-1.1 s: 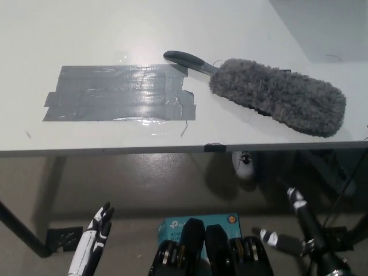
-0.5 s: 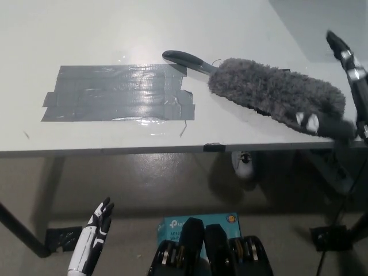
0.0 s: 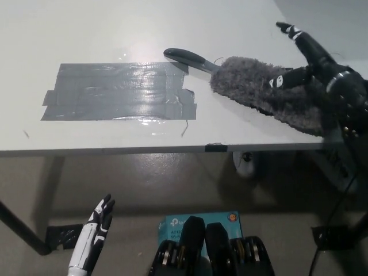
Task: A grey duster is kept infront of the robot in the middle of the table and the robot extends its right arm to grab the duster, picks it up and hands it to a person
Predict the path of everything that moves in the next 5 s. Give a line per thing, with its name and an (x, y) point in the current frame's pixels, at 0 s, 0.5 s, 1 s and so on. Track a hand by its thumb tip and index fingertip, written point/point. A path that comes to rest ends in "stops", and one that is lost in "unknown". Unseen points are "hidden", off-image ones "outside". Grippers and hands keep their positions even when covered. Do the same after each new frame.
grey duster: (267, 91) (267, 91) (266, 92) (265, 90) (263, 84) (254, 80) (228, 80) (231, 101) (234, 121) (236, 135) (237, 127)
left robot hand: (111, 214)/(114, 200) (112, 213)/(114, 199) (113, 211)/(115, 197) (114, 207)/(116, 192) (114, 204)/(116, 188) (114, 203)/(116, 186) (115, 205)/(117, 189) (116, 205)/(117, 190) (116, 204)/(117, 189) (116, 201)/(117, 186) (114, 196)/(115, 180)
right robot hand: (262, 86)/(277, 24) (264, 101)/(269, 49) (266, 118)/(270, 70) (269, 116)/(273, 71) (264, 104)/(278, 69) (253, 104)/(274, 71) (232, 108)/(251, 78) (229, 127)/(250, 105) (228, 143)/(250, 130) (228, 150)/(248, 143) (227, 134)/(248, 130)
human hand: outside outside outside outside outside outside outside outside outside (239, 47)/(212, 62) (230, 50)/(209, 60)

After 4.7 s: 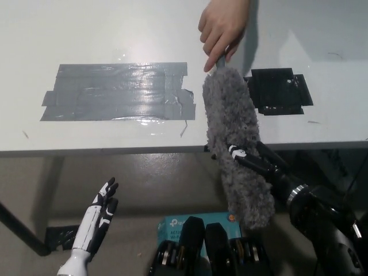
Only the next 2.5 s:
grey duster: (235, 133) (237, 123) (244, 123) (247, 115) hidden hidden
left robot hand: (116, 199)/(117, 183) (113, 194)/(114, 178) stops
right robot hand: (227, 145)/(247, 140) (228, 126)/(248, 124) (254, 149)/(261, 143) (274, 166)/(272, 156) (269, 167)/(275, 154) (263, 167)/(274, 154)
human hand: (227, 60)/(206, 70) (232, 43)/(212, 53) (240, 41)/(221, 52) (241, 36)/(223, 47) outside outside

